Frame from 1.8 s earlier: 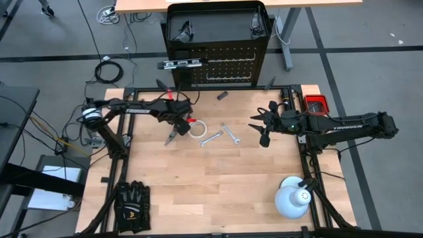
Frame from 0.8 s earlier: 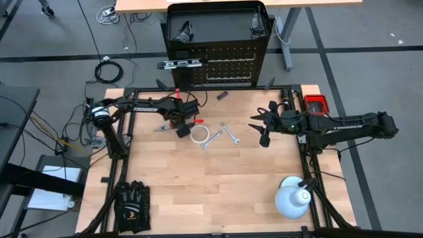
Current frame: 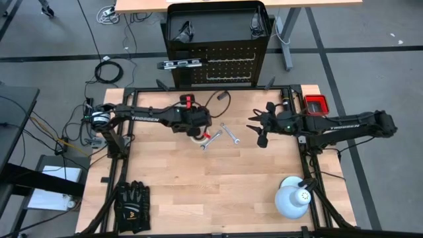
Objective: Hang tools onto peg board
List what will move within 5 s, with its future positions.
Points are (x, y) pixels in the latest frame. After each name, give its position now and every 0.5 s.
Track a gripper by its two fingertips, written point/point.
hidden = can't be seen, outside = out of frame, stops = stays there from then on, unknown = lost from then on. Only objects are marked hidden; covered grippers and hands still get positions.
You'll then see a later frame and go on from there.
red and blue pliers: (190, 118) (193, 112) (200, 112) (204, 108) (204, 108) (208, 112) (211, 115) (212, 116) (215, 115) (220, 103) (213, 81)
robot's left gripper: (194, 108)/(194, 109) (200, 108)/(200, 109) (210, 107)/(210, 108) (211, 102)/(211, 103) (212, 102)/(212, 104) (215, 105)/(215, 106) (219, 112)/(219, 113) (219, 112)/(219, 113) (215, 109)/(216, 116) (206, 124)/(209, 132) (203, 139)/(207, 146)
robot's right gripper: (247, 126)/(248, 119) (239, 132)/(240, 125) (234, 124)/(235, 118) (227, 116)/(230, 110) (225, 117)/(227, 109) (226, 119)/(228, 111) (226, 120)/(228, 113) (227, 118)/(227, 115) (229, 114)/(230, 111) (229, 105)/(230, 102) (228, 82)/(230, 79)

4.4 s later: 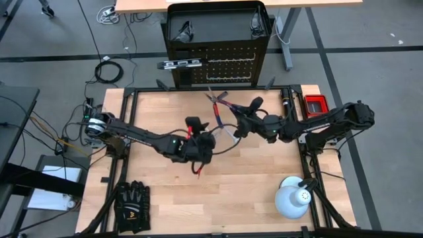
red and blue pliers: (221, 107) (214, 85) (222, 51) (225, 34) (221, 32) stops
robot's left gripper: (208, 122)/(210, 129) (204, 137)/(208, 144) (201, 138)/(206, 144) (201, 137)/(207, 144) (201, 137)/(207, 143) (202, 137)/(207, 144) (202, 137)/(207, 144) (203, 138)/(208, 145) (206, 146)/(208, 152) (201, 138)/(203, 144) (201, 137)/(200, 144)
robot's right gripper: (231, 107)/(232, 105) (226, 90)/(228, 87) (241, 46)/(244, 43) (239, 33)/(242, 30) (227, 28)/(230, 26) (228, 29)/(232, 26) (225, 33)/(232, 27) (233, 61)/(239, 54) (240, 118)/(241, 112) (235, 130)/(236, 124) (235, 135)/(236, 128)

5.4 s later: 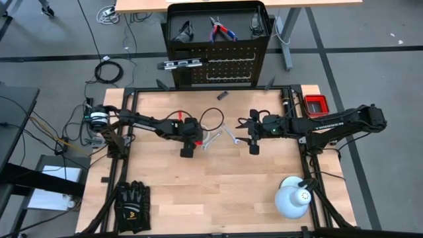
white tape roll: (200, 134) (192, 123) (185, 111) (187, 99) (185, 92) (183, 90) stops
robot's left gripper: (197, 136)/(196, 143) (195, 138)/(195, 138) (185, 119)/(185, 119) (189, 104)/(188, 105) (186, 100)/(186, 101) (184, 96)/(184, 97) (184, 96)/(184, 96) (184, 95)/(183, 96) (184, 94)/(183, 99) (183, 97)/(185, 102) (201, 121)/(203, 127)

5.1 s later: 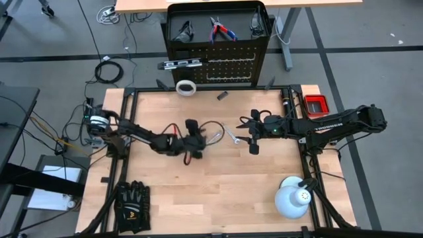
robot's left gripper: (205, 128)/(206, 134) (204, 139)/(207, 145) (214, 128)/(217, 134) (218, 129)/(221, 134) (218, 127)/(221, 132) (219, 129)/(221, 135) (219, 128)/(222, 134) (219, 129)/(222, 135) (219, 131)/(220, 133) (220, 132)/(220, 132) (224, 130)/(224, 130)

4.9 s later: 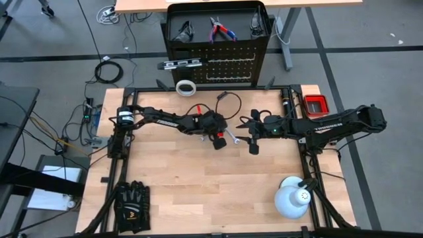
silver wrench: (211, 132) (209, 134) (208, 136) (208, 139) stops
robot's left gripper: (224, 130)/(224, 130) (224, 132)/(224, 132) (224, 133)/(224, 133) (222, 128)/(222, 128) (223, 131)/(223, 131) (214, 129)/(214, 129) (204, 129)/(204, 129) (201, 133)/(201, 133) stops
robot's right gripper: (236, 137)/(236, 128) (236, 137)/(236, 128) (236, 137)/(236, 128) (237, 141)/(237, 131) (237, 141)/(236, 131) (237, 141)/(236, 131) (237, 140)/(236, 131) (237, 140)/(236, 131) (235, 139)/(235, 130) (221, 142)/(222, 133) (217, 147)/(218, 138)

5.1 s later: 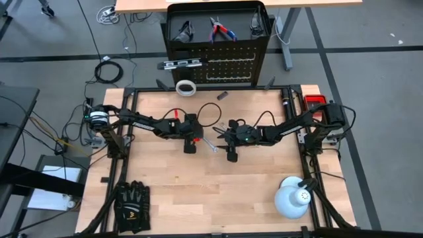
robot's right gripper: (217, 146)/(217, 138) (215, 149)/(215, 138) (217, 149)/(217, 136) (220, 145)/(221, 133) stops

